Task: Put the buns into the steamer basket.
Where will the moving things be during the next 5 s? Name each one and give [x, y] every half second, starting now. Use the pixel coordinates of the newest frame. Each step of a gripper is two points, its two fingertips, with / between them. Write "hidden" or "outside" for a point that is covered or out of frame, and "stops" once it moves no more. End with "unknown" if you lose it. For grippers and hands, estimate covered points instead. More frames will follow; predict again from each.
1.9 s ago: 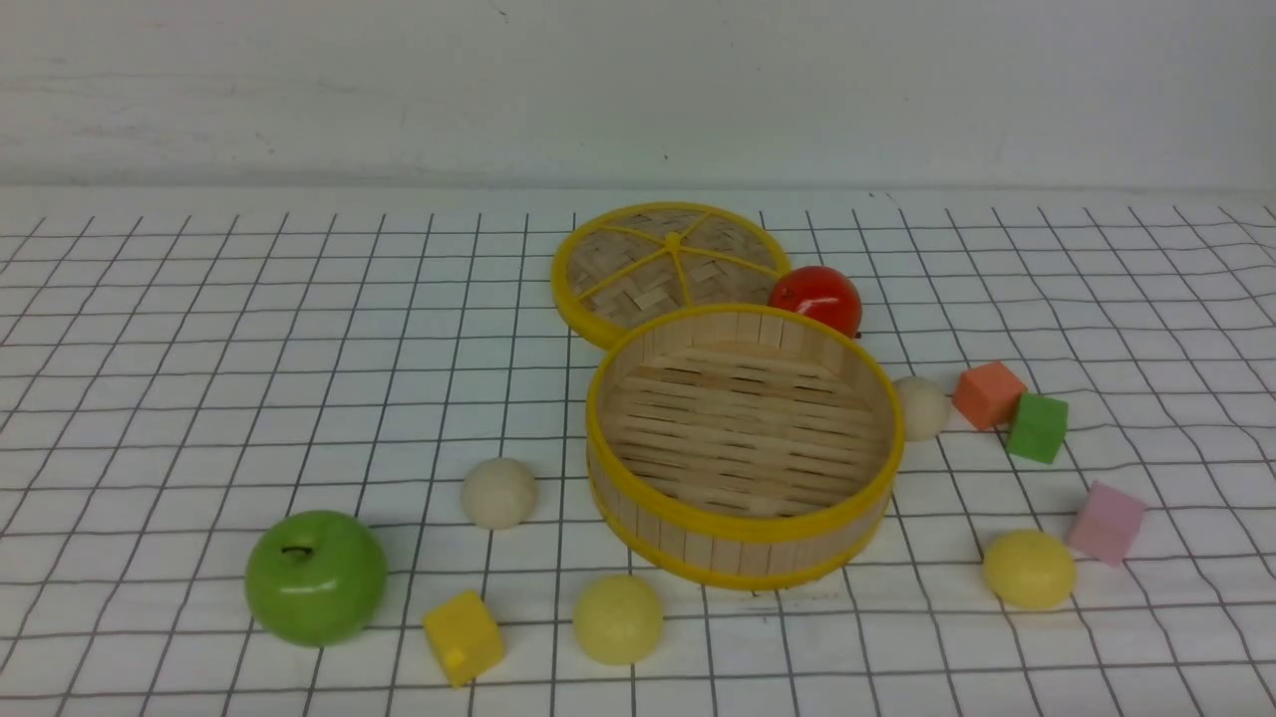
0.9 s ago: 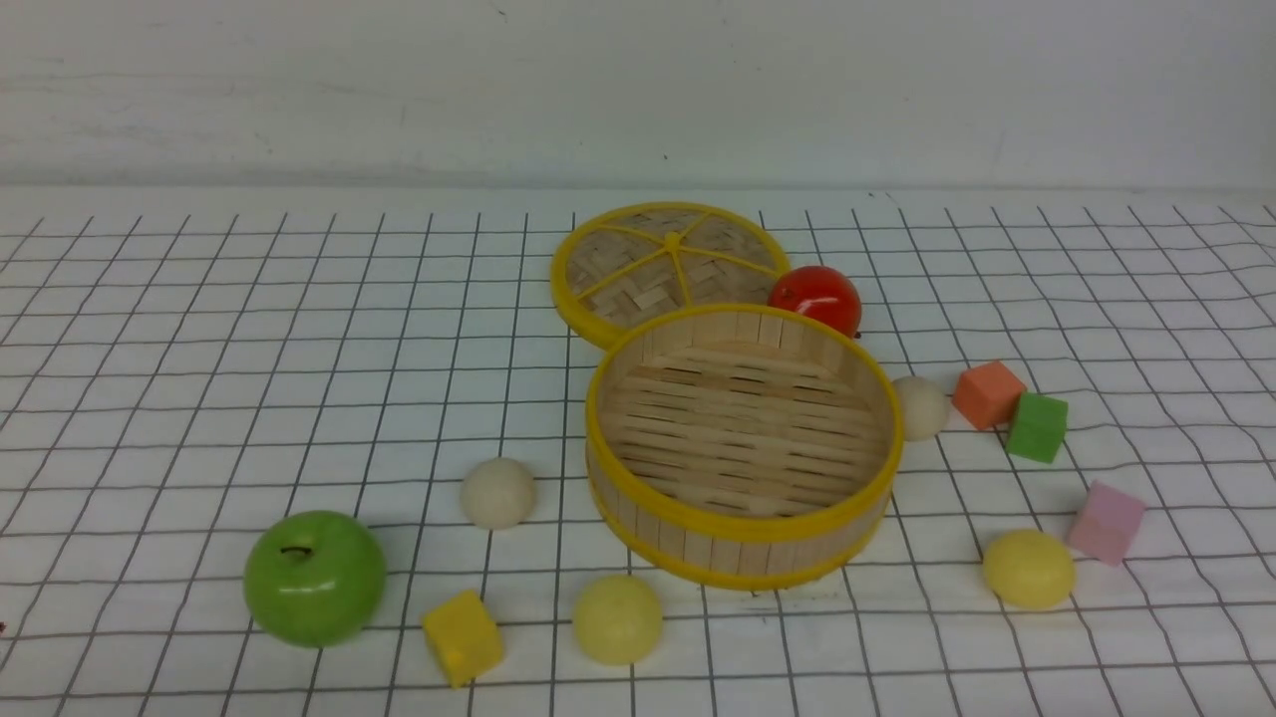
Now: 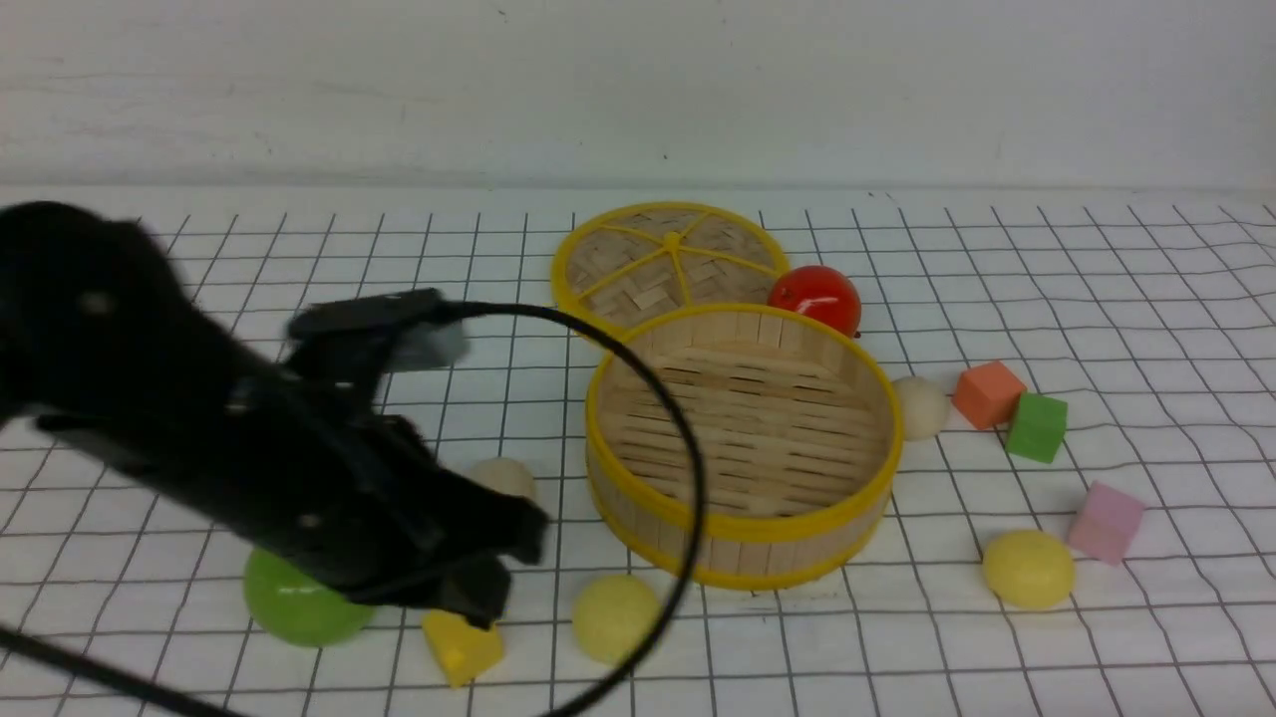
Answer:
yellow bun: [618, 619] [618, 619] [617, 621] [621, 603] [655, 507] [679, 483] [700, 462] stops
white bun: [498, 492] [498, 492] [498, 492] [498, 492] [498, 492] [498, 492] [498, 492] [498, 492] [499, 493] [499, 496] [586, 418]
robot's left gripper: [502, 565]/[502, 565] [646, 551]/[688, 562] [629, 566]/[678, 584] [648, 584]/[649, 585] [723, 413]/[723, 413] [737, 438]/[746, 442] [656, 310]/[742, 334] [469, 435]/[513, 443] [492, 437]/[539, 448] [503, 474]/[546, 484] [553, 388]/[554, 389]

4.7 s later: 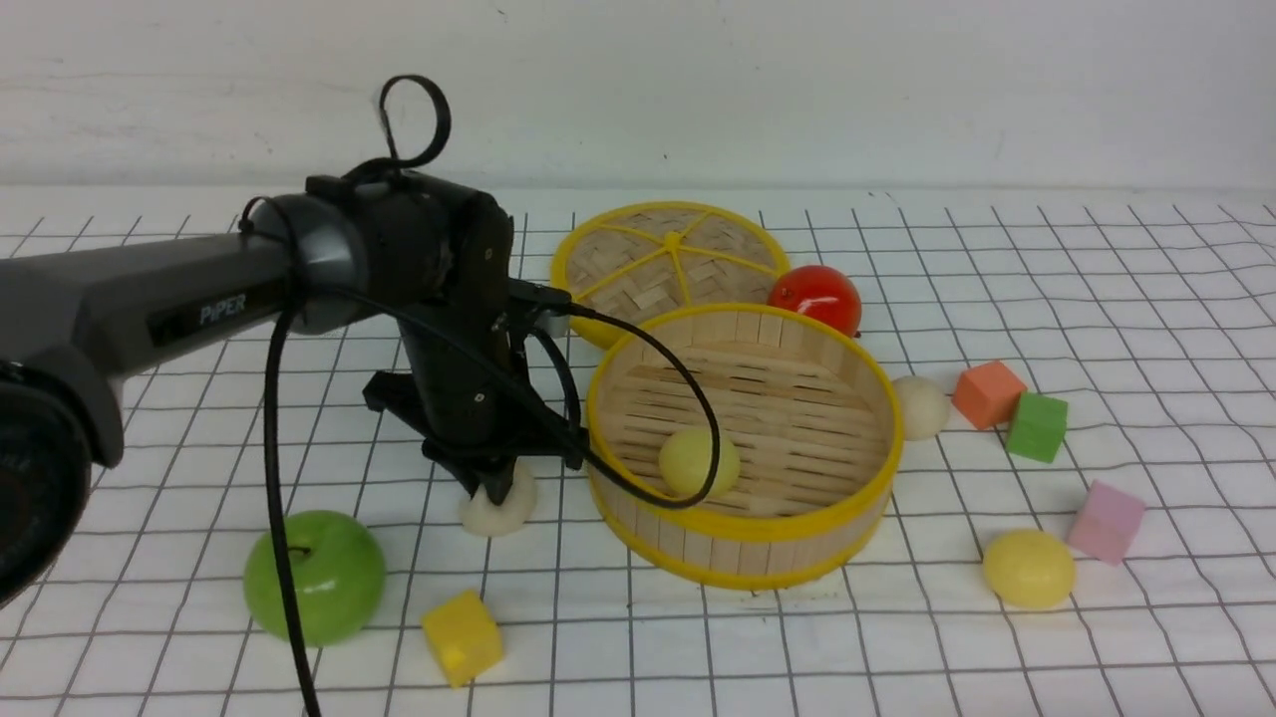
white bun: [498, 498] [644, 364] [674, 396] stops
yellow bun: [1029, 570] [1029, 570] [1029, 570] [1029, 570] [1029, 570] [1029, 570] [1029, 570] [1029, 570] [1029, 568] [990, 528] [823, 398]
robot's left gripper: [514, 479]/[526, 482] [658, 329]/[659, 329] [672, 361]/[728, 368] [621, 211]/[636, 211] [320, 508]/[320, 508] [118, 708]/[118, 708] outside stops
robot's right gripper: outside outside outside outside outside outside [1216, 593]/[1220, 593] [1021, 546]/[1066, 542] [989, 547]/[1035, 541] [1023, 511]/[1026, 511] [814, 380]/[819, 378]

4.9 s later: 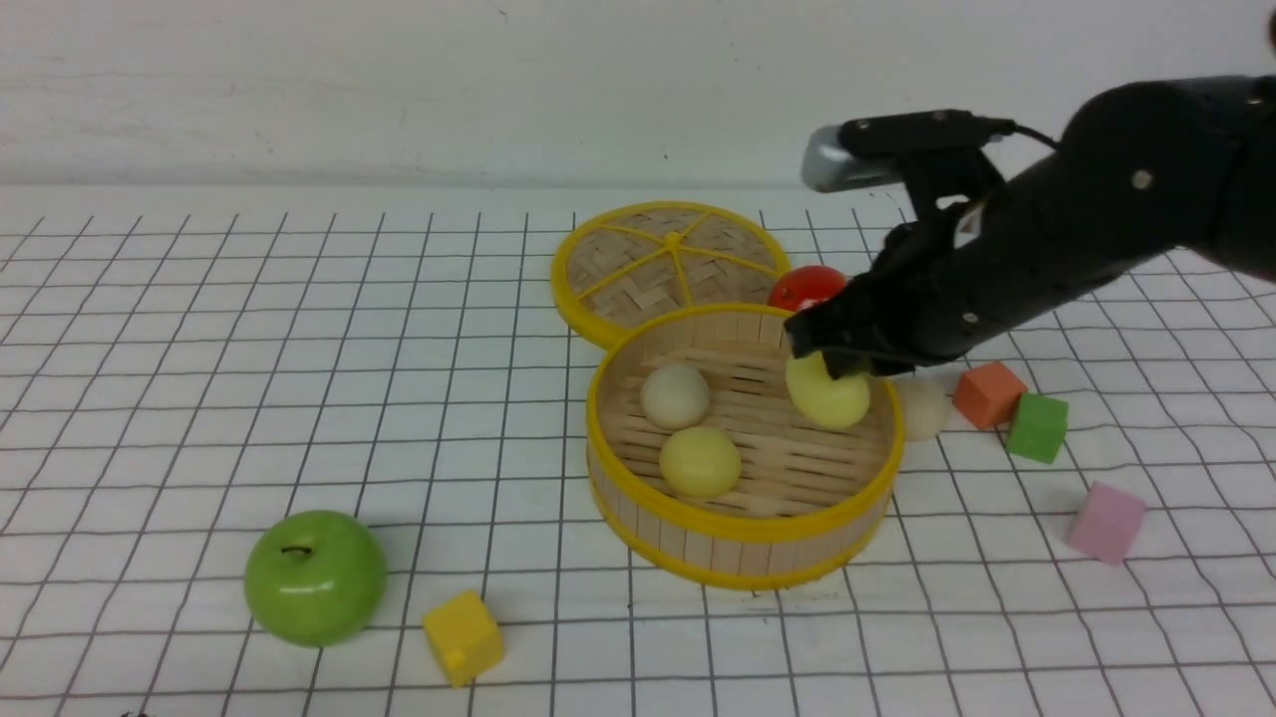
yellow bun: [827, 386] [805, 443] [795, 466] stops
white bun: [915, 408] [915, 408] [915, 408] [915, 408] [919, 387] [925, 352] [931, 317] [772, 386] stops
robot's right gripper: [832, 356]/[836, 355] [773, 430]/[822, 417] [942, 351]/[1000, 347] [903, 385]/[951, 384] [910, 398]/[935, 397] [925, 397]/[927, 397] [925, 299]/[927, 298] [769, 370]/[785, 368] [831, 326]/[888, 321] [1139, 493]/[1139, 493] outside

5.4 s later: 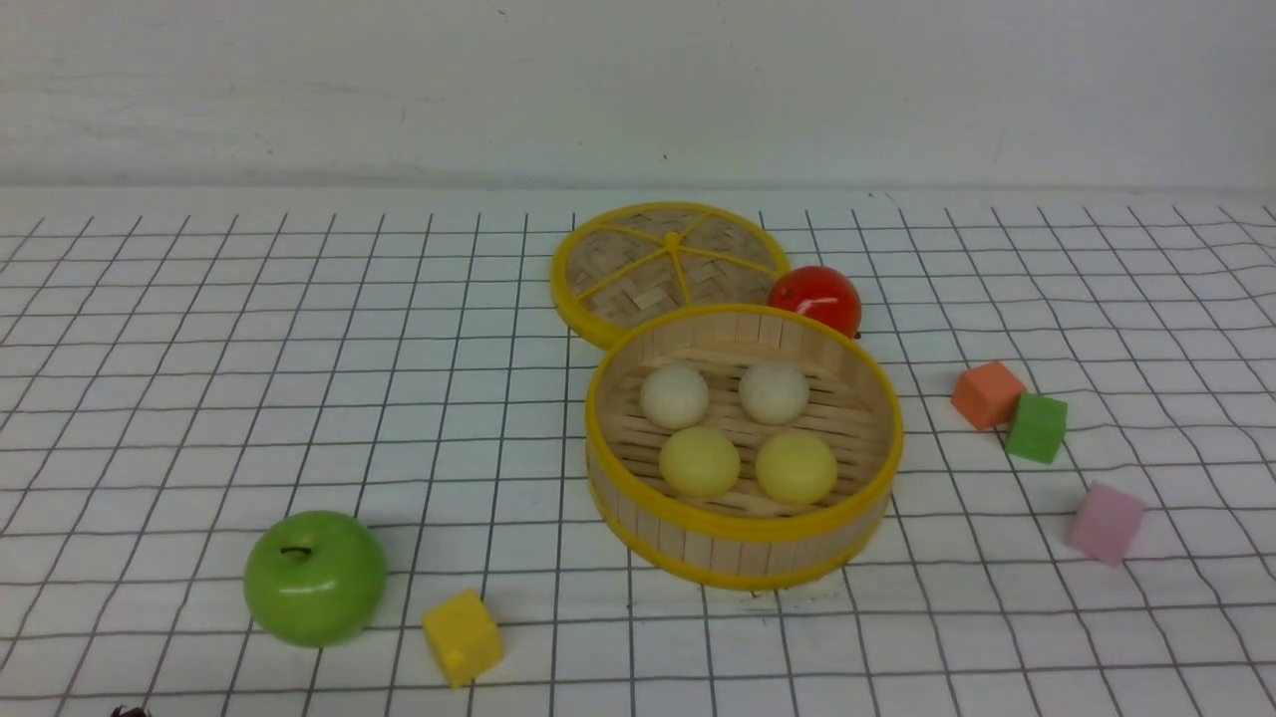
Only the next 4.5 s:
robot's left gripper: [117, 714]/outside [116, 713]/outside [115, 712]/outside [115, 711]/outside outside outside stops

